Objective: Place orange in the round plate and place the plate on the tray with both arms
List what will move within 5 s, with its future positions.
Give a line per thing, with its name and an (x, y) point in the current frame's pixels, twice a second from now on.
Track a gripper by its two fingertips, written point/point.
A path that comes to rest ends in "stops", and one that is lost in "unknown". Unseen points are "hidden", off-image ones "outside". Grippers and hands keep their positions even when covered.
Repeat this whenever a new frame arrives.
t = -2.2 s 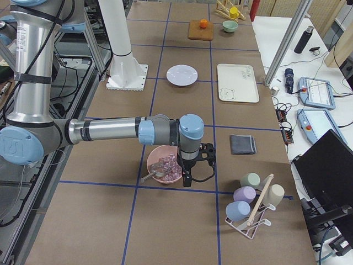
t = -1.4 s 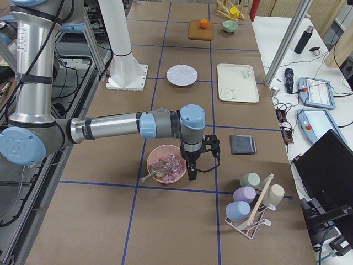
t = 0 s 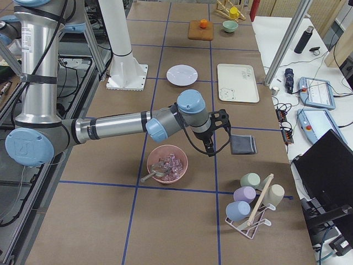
orange: (204, 24) (204, 24) (204, 24) (204, 24) (204, 24) (205, 24) (203, 32) (202, 39) hidden hidden hidden
left gripper: (211, 156)/(211, 153) (207, 145)/(207, 143) (204, 134)/(204, 132) (202, 129)/(202, 127) (202, 129)/(202, 127) (202, 128)/(202, 126) (202, 117)/(202, 115) (200, 108)/(200, 105) (195, 101)/(196, 98) (190, 94)/(191, 91) (184, 91)/(185, 88)
right gripper: outside outside (203, 22)/(205, 19) (203, 23)/(205, 20) (203, 25)/(206, 22) (203, 27)/(206, 24) (202, 35)/(204, 32) (200, 44)/(202, 40) (191, 57)/(192, 54) (181, 71)/(183, 67) (187, 62)/(188, 59)

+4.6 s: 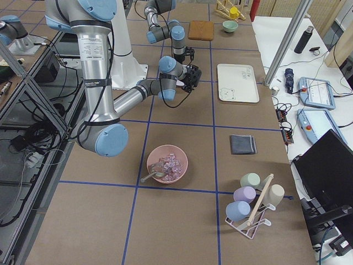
left gripper: (188, 92)/(189, 89) (182, 90)/(184, 88) (177, 89)/(179, 86) (173, 87)/(175, 85) (172, 84)/(174, 81) (172, 81)/(174, 78) (173, 80)/(174, 78) (174, 80)/(174, 78) (174, 80)/(175, 78) (175, 80)/(175, 78) (177, 77)/(178, 76)
right gripper: (179, 75)/(180, 71) (191, 57)/(192, 54) (202, 40)/(204, 37) (211, 27)/(212, 25) outside outside outside outside outside outside outside

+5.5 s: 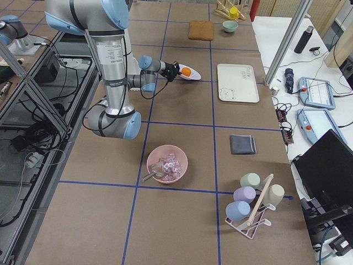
orange: (186, 72) (196, 67) (206, 63) (219, 68) (232, 73) (244, 78) stops
round white plate: (186, 72) (194, 67) (203, 63) (216, 68) (229, 72) (240, 77) (238, 79) stops
left gripper: (181, 75)/(181, 73) (188, 70)/(188, 68) (195, 66)/(195, 64) (207, 69)/(208, 68) (220, 73)/(220, 71) (231, 76)/(231, 74) (223, 78)/(226, 73) (214, 93)/(216, 90) (209, 113)/(212, 112) (212, 142)/(213, 140) (204, 160)/(205, 158)

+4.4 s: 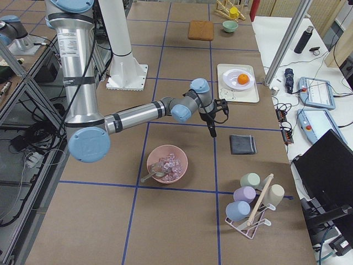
left gripper: (213, 137)/(215, 135) (206, 156)/(207, 154) (199, 174)/(200, 172) (192, 193)/(192, 190) (193, 194)/(193, 191) (195, 194)/(195, 191) (195, 190)/(195, 188) (195, 187)/(195, 184) stops

